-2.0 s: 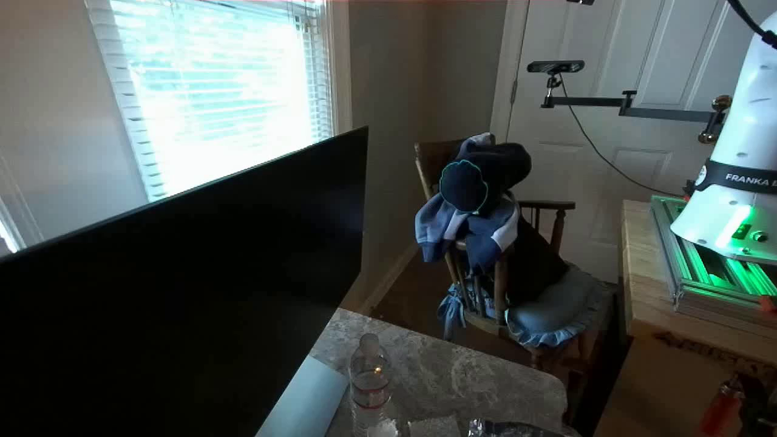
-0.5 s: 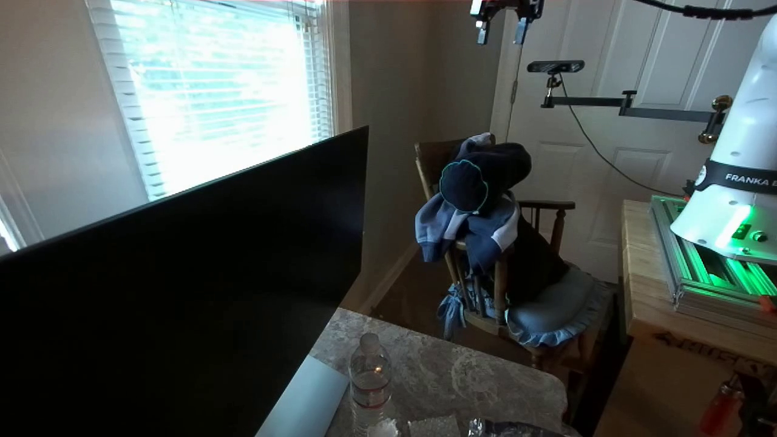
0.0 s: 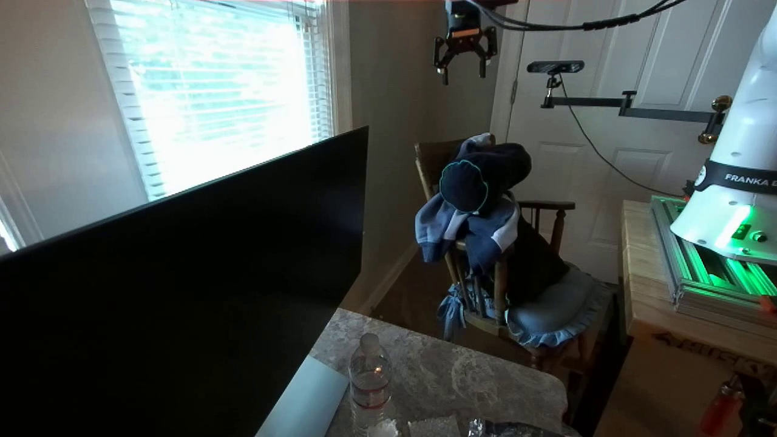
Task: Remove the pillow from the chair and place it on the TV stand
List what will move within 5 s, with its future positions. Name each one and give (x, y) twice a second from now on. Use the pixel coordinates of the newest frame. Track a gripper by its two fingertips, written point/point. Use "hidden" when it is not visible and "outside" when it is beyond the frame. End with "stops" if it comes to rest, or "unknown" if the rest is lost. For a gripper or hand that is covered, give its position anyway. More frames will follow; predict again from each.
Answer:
dark cylindrical pillow with teal piping: (486, 176) (486, 176) (486, 176) (486, 176) (486, 176) (486, 176) (486, 176) (486, 177) (487, 177) (490, 175) (498, 159)
gripper: (481, 78)/(447, 85) (478, 104)/(447, 117) (483, 115)/(457, 134) (483, 130)/(462, 151) (481, 137)/(463, 159) (478, 139)/(463, 160) (474, 142)/(458, 162) (468, 153)/(453, 172) (465, 165)/(459, 174) (468, 160)/(467, 162) (487, 130)/(486, 132)

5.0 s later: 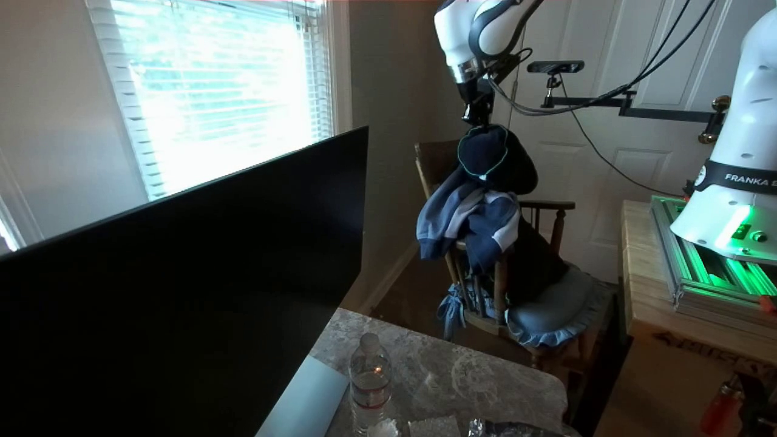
dark cylindrical pillow with teal piping: (498, 159) (502, 143) (514, 127) (522, 135) (523, 138) (524, 147) (517, 169) (510, 190) (525, 216) (545, 244) (564, 274)
gripper: (487, 130)/(486, 132) (501, 100)/(499, 101) (520, 74)/(519, 76) (534, 65)/(532, 66) (533, 69)/(532, 70) (535, 72)/(535, 74) (531, 62)/(531, 63) (522, 86)/(523, 88) (551, 132)/(553, 134) (567, 164)/(568, 167) (577, 186)/(578, 189)

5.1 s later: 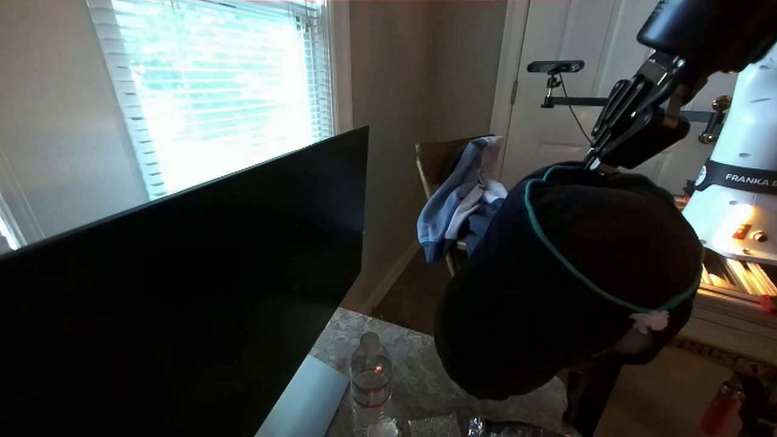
dark cylindrical pillow with teal piping: (566, 278) (555, 276) (535, 285) (521, 310) (505, 356) (501, 392) (496, 414) (487, 417) (481, 413) (478, 413) (466, 418)
gripper: (578, 187)/(579, 190) (575, 190)/(575, 193) (549, 196)/(548, 199) (536, 229)/(535, 232) (508, 284)/(507, 287) (525, 351)/(524, 356) (534, 402)/(534, 408) (520, 410)/(519, 416) (509, 401)/(507, 407) (505, 399)/(504, 404) (489, 427)/(486, 433)

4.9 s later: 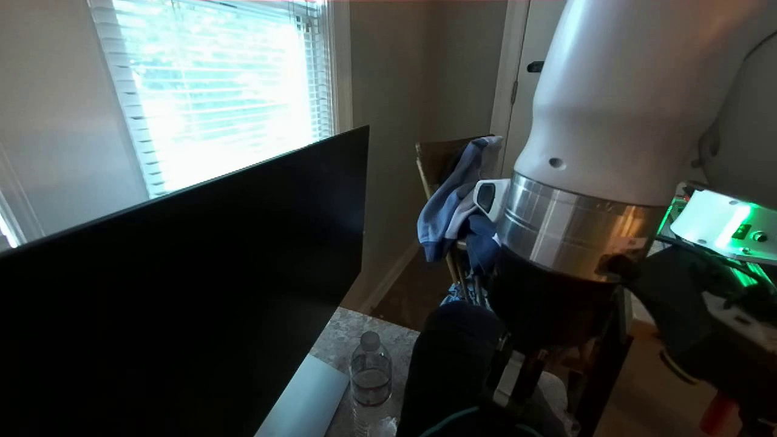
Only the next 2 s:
dark cylindrical pillow with teal piping: (471, 418) (453, 418) (456, 413) (456, 405) (456, 403)
gripper: (496, 420)/(494, 426) (471, 436)/outside (488, 382)/(463, 431) (513, 305)/(484, 362) (494, 266)/(474, 314)

